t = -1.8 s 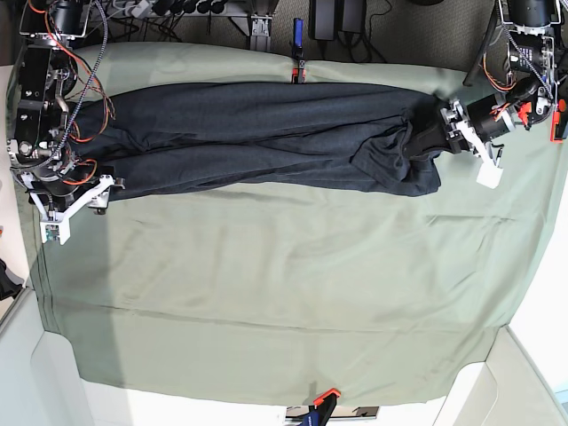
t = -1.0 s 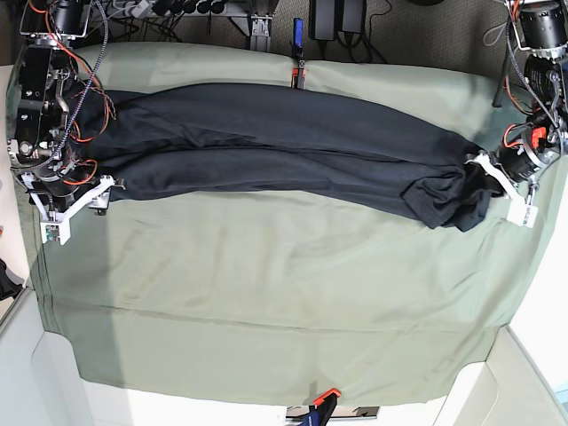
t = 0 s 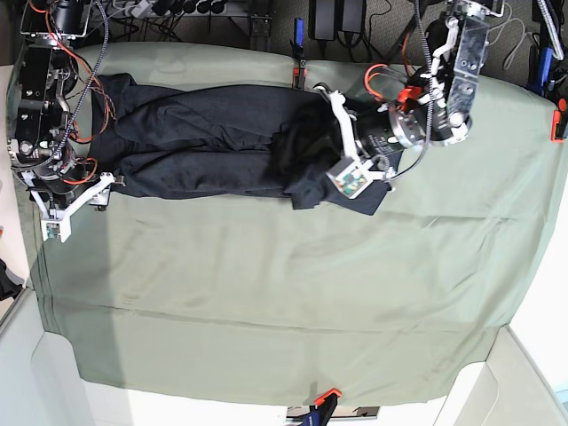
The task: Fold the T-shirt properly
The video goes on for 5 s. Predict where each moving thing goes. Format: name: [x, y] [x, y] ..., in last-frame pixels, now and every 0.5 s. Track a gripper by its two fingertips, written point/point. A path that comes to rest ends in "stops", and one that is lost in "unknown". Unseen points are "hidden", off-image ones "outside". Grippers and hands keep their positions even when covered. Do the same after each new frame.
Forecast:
black T-shirt: [247, 145] [247, 145] [247, 145] [247, 145] [236, 146] [195, 150] [225, 154] [248, 157] stops
robot's left gripper: [294, 161]/[291, 157] [268, 150]/[248, 121] [259, 147]/[241, 119] [239, 136]/[226, 102] [315, 197]/[296, 170] [352, 192]/[331, 167] [360, 164]/[337, 141] [368, 160]/[346, 136] [348, 137]/[337, 121] [316, 129]/[310, 118] [244, 66]/[244, 64]
robot's right gripper: [93, 211]/[63, 208] [76, 190]/[47, 183] [87, 150]/[59, 145] [134, 148]/[106, 145] [112, 154]/[110, 154] [44, 173]/[42, 173] [184, 196]/[181, 196] [324, 160]/[312, 166] [330, 206]/[296, 225] [293, 250]/[293, 250] [153, 264]/[153, 264]

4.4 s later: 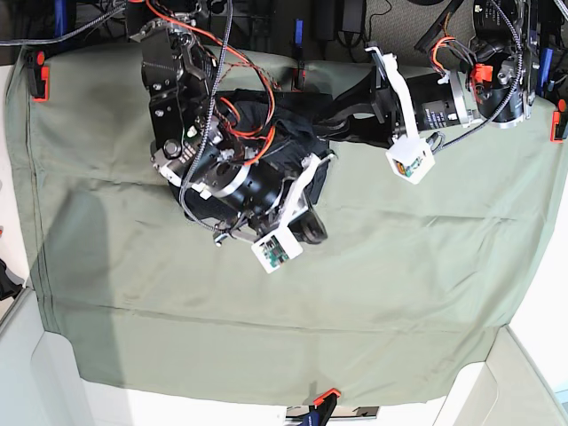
black T-shirt: [248, 155] [248, 155] [248, 156] [246, 158] [254, 165] [268, 182] [264, 182] [265, 182] [292, 183] [302, 184] [301, 185]
robot's left gripper: [316, 126]/[310, 115] [253, 88]/[252, 86] [287, 85]/[286, 83] [303, 92]/[302, 90] [320, 166]/[319, 164] [304, 222]/[303, 221] [350, 213]/[349, 211] [308, 142]/[308, 140] [311, 142]/[311, 140] [334, 159]/[333, 158] [347, 203]/[346, 202]
robot's right gripper: [310, 244]/[310, 244] [187, 266]/[187, 266] [125, 252]/[125, 252] [146, 250]/[146, 250] [146, 256]/[146, 256] [144, 254]/[144, 254] [120, 251]/[119, 251] [167, 194]/[167, 194] [248, 178]/[248, 178] [234, 218]/[234, 218] [241, 241]/[240, 241]

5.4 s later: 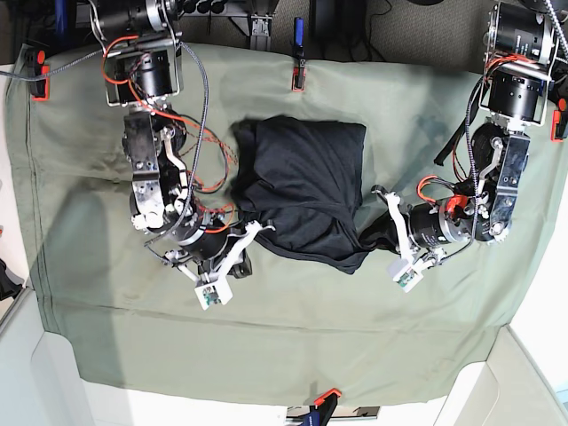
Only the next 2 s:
robot's left gripper: [354, 237]/[353, 236] [370, 226]/[369, 225] [380, 150]/[380, 149] [423, 119]/[422, 117] outside
robot's right gripper: [240, 274]/[240, 274] [234, 308]/[234, 308] [154, 279]/[154, 279] [73, 176]/[73, 176] [106, 46]/[105, 46]

